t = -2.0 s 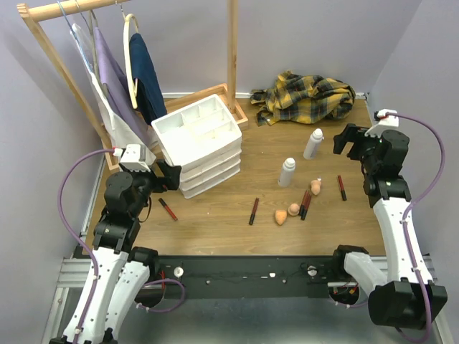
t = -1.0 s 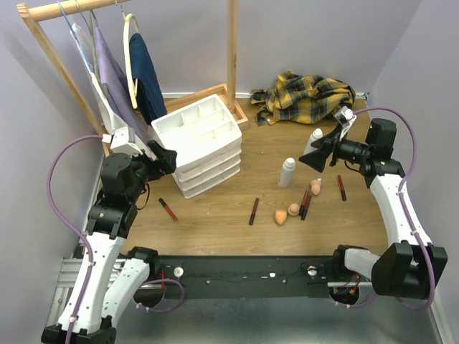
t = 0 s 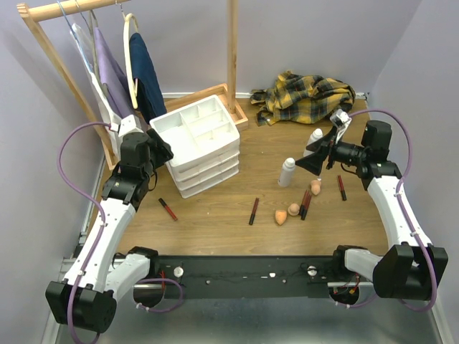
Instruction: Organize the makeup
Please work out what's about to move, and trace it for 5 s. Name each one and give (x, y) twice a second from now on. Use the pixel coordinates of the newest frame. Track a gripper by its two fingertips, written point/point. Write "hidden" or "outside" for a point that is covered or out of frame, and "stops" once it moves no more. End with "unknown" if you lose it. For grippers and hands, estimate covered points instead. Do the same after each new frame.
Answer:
white drawer organizer: (197, 145) (196, 145) (194, 147) (196, 147) (202, 142) (200, 138) (202, 138) (202, 137) (199, 136) (196, 139) (195, 144)
robot's left gripper: (153, 152)/(167, 145) (155, 152)/(168, 145) (161, 148)/(164, 146) (163, 151)/(165, 150) (168, 154)/(169, 152) (167, 156)/(168, 155) (169, 157)/(170, 156) (171, 158)/(171, 156) (167, 156)/(167, 155) (159, 158)/(160, 156) (156, 160)/(157, 158)
robot's right gripper: (296, 161)/(306, 148) (295, 162)/(304, 149) (292, 163)/(302, 150) (291, 165)/(300, 150) (270, 166)/(275, 150) (224, 170)/(229, 157) (207, 152)/(214, 146) (205, 148)/(208, 147) (211, 152)/(213, 151) (218, 167)/(218, 166) (220, 176)/(220, 175)

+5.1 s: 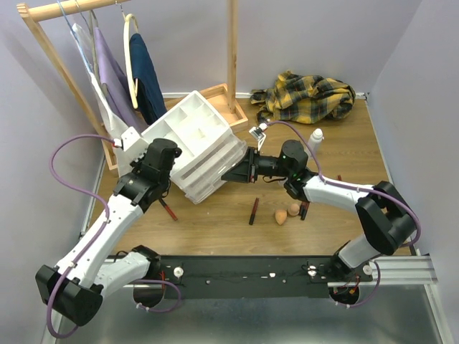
robot's left gripper: (157, 159)/(158, 158) (160, 154)/(166, 150) (152, 153)/(172, 139) (147, 154)/(173, 147) (136, 178)/(161, 173) (140, 197)/(163, 186) (151, 213)/(165, 199) (158, 212)/(165, 202) (161, 210)/(168, 201) (165, 207)/(166, 206) (161, 205)/(162, 204)
robot's right gripper: (221, 177)/(221, 176) (227, 174)/(229, 170) (244, 184)/(249, 166) (264, 179)/(271, 156) (274, 176)/(281, 152) stops

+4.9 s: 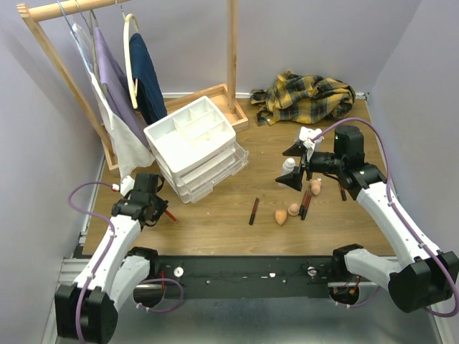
red lip gloss tube with black cap: (167, 211) (156, 192) (169, 182) (183, 178) (193, 171) (204, 165) (210, 175) stops
robot's left gripper: (163, 208)/(163, 207) (153, 188)/(154, 187) (169, 176)/(170, 176) (183, 174)/(184, 175) (193, 175)/(194, 176) (206, 161)/(207, 161) (200, 158)/(213, 166) (189, 157)/(209, 169) (178, 160)/(202, 173) (172, 157)/(197, 170) (169, 156)/(195, 168)
robot's right gripper: (276, 178)/(283, 154) (276, 179)/(283, 154) (276, 179)/(282, 154) (276, 179)/(282, 154) (275, 179)/(282, 155) (275, 179)/(282, 155) (275, 179)/(282, 155) (275, 182)/(279, 157) (273, 194)/(271, 170) (258, 209)/(248, 185) (251, 216)/(237, 194)

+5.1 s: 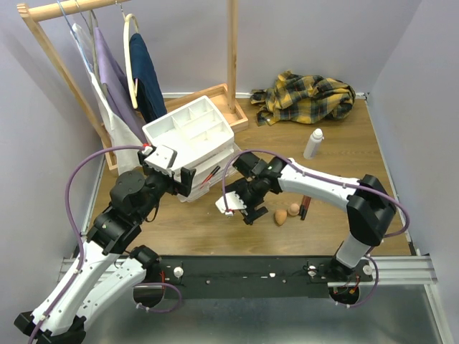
robot's left gripper: (169, 156)/(195, 168) (167, 156)/(193, 168) (167, 156)/(193, 168) (167, 156)/(193, 168) (167, 156)/(193, 168) (164, 156)/(191, 167) (161, 156)/(188, 166) (154, 156)/(182, 164) stops
robot's right gripper: (250, 217)/(235, 197) (254, 215)/(244, 204) (256, 217)/(252, 212) (251, 217)/(251, 217) (241, 219)/(241, 219) (231, 197)/(231, 197) (218, 159)/(218, 159) (210, 161)/(208, 154) (213, 170)/(209, 155) (259, 167)/(259, 147) (295, 177)/(299, 158)

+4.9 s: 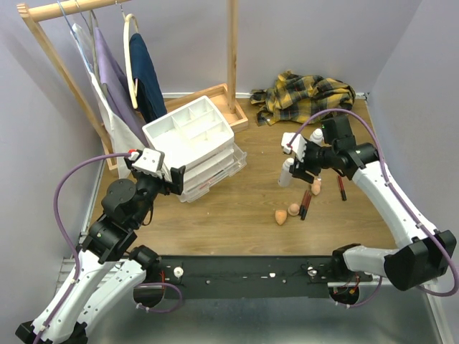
dark red lip gloss tube: (342, 188) (342, 188) (342, 188) (342, 188) (342, 188) (344, 188) (344, 187) (343, 163) (323, 153) (316, 161) (314, 165)
robot's left gripper: (156, 156)/(184, 165) (157, 156)/(185, 165) (157, 156)/(185, 165) (156, 156)/(184, 166) (155, 156)/(183, 166) (155, 157)/(183, 166) (155, 157)/(183, 166) (162, 156)/(188, 166) (191, 156)/(212, 167) (229, 172)/(246, 187) (252, 186)/(269, 203)
robot's right gripper: (292, 176)/(296, 156) (297, 187)/(300, 168) (299, 196)/(302, 180) (325, 184)/(334, 175) (335, 184)/(345, 180) (339, 183)/(345, 182) (340, 181)/(343, 181) (341, 155)/(344, 154) (321, 146)/(323, 145) (313, 156)/(314, 154) (312, 160)/(313, 158)

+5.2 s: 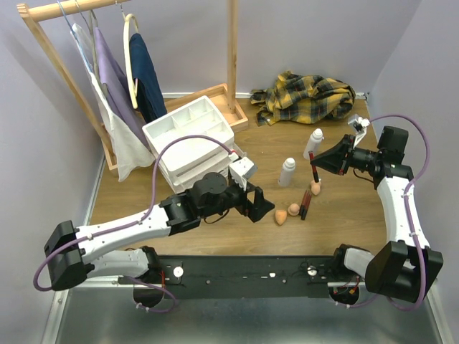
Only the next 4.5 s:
dark red lip gloss tube: (313, 166) (313, 167) (313, 168) (312, 169) (308, 170) (281, 171) hidden hidden hidden hidden
robot's left gripper: (257, 188)/(274, 204) (272, 178)/(291, 193) (295, 170)/(313, 181) (311, 172)/(319, 176) (313, 172)/(314, 173) (290, 175)/(292, 176) (219, 165)/(221, 166) (196, 165)/(198, 167) (193, 165)/(202, 174) (186, 159)/(208, 176)
robot's right gripper: (312, 160)/(312, 159) (311, 161)/(312, 159) (311, 161)/(311, 160) (311, 162)/(311, 160) (310, 164)/(311, 160) (308, 171)/(312, 156) stops

